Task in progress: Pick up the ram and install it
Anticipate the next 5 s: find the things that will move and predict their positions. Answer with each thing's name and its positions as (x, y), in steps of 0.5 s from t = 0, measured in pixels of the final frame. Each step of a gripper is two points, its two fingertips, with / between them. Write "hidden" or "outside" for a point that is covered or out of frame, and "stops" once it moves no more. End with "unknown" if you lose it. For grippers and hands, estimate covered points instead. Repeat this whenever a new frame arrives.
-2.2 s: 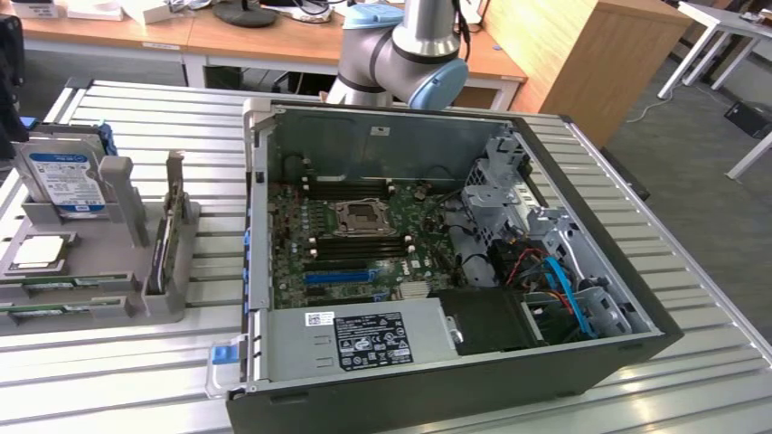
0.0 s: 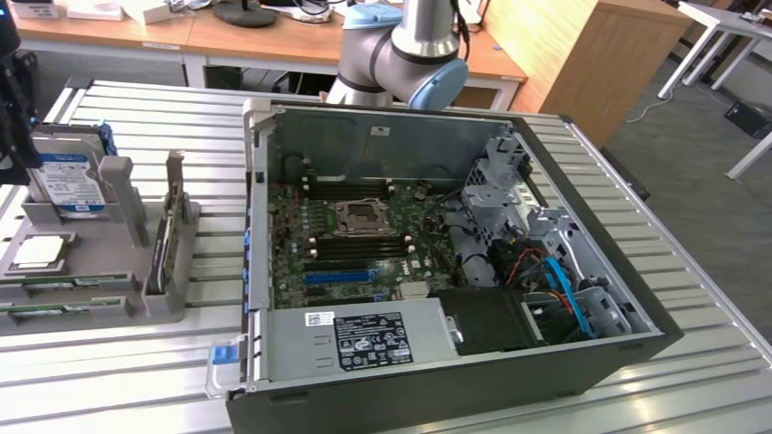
black robot gripper: (18, 183)/(34, 166) (21, 188)/(37, 171) (23, 191)/(38, 174) (24, 194)/(40, 177) (26, 198)/(42, 181) (28, 201)/(43, 183) (29, 204)/(45, 186) (30, 206)/(46, 189) (32, 209)/(47, 192) (34, 212)/(49, 195) (36, 215)/(50, 198)

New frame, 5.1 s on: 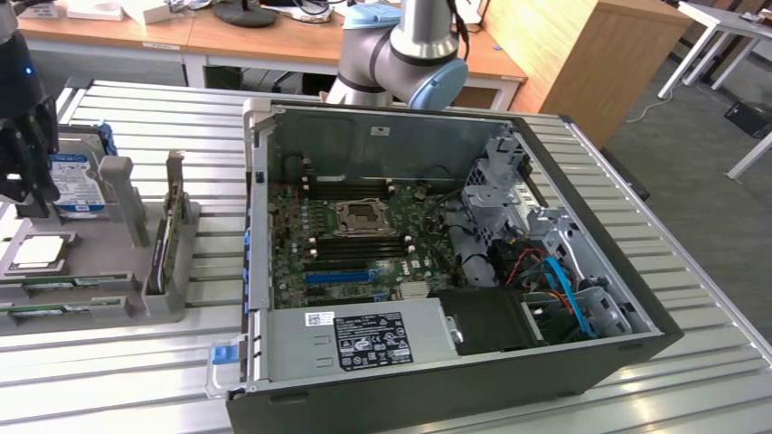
black robot gripper: (36, 216)/(51, 199) (38, 219)/(52, 201) (40, 222)/(53, 204) (41, 225)/(55, 207) (43, 228)/(56, 211) (45, 232)/(58, 215) (47, 235)/(60, 219) (47, 240)/(60, 223) (46, 245)/(59, 228) (45, 250)/(58, 233) (44, 256)/(57, 238)

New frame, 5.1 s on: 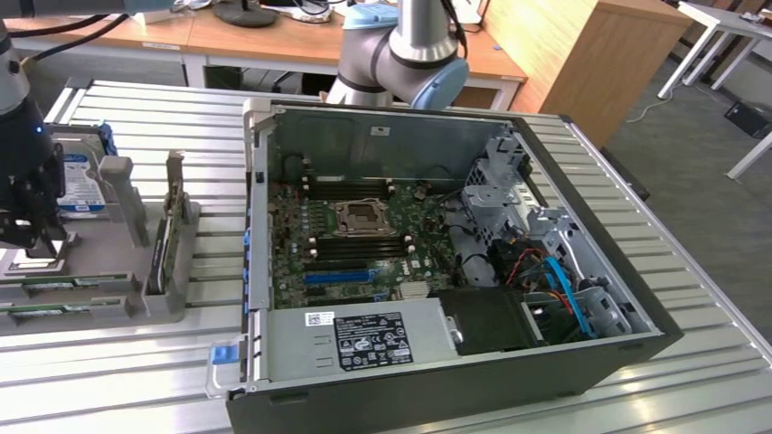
black robot gripper: (43, 257)/(57, 239) (39, 265)/(53, 247) (36, 270)/(51, 252) (37, 270)/(51, 252) (38, 272)/(52, 254) (37, 274)/(51, 256) (36, 276)/(49, 258) (36, 277)/(49, 259) (38, 281)/(52, 264) (40, 284)/(53, 267) (43, 288)/(55, 271)

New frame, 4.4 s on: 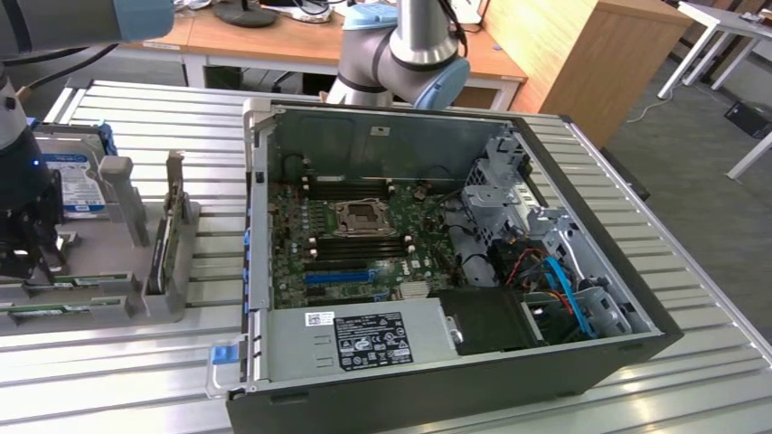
black robot gripper: (40, 283)/(53, 266) (42, 287)/(55, 270) (43, 290)/(55, 274) (42, 293)/(55, 276) (41, 295)/(54, 278) (42, 297)/(55, 280) (43, 299)/(55, 281) stops

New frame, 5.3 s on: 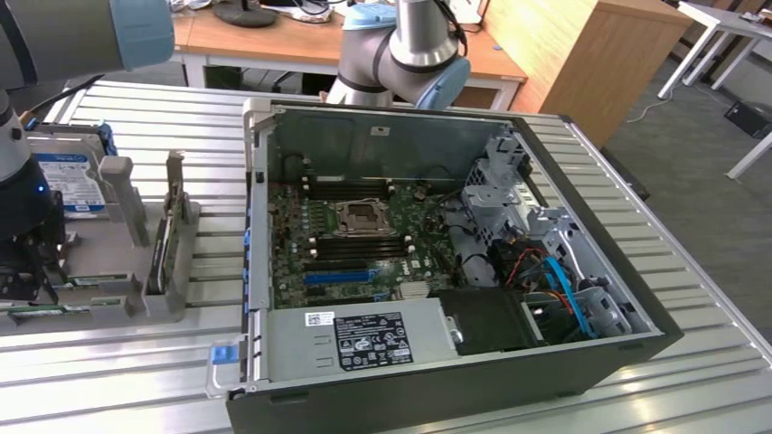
black robot gripper: (45, 304)/(57, 287) (46, 306)/(58, 289) (47, 308)/(59, 290) (47, 310)/(60, 292) (48, 311)/(60, 293) (49, 313)/(61, 295) (50, 314)/(62, 296) (51, 315)/(63, 297) (55, 315)/(66, 297) (59, 314)/(70, 297) (62, 313)/(73, 297)

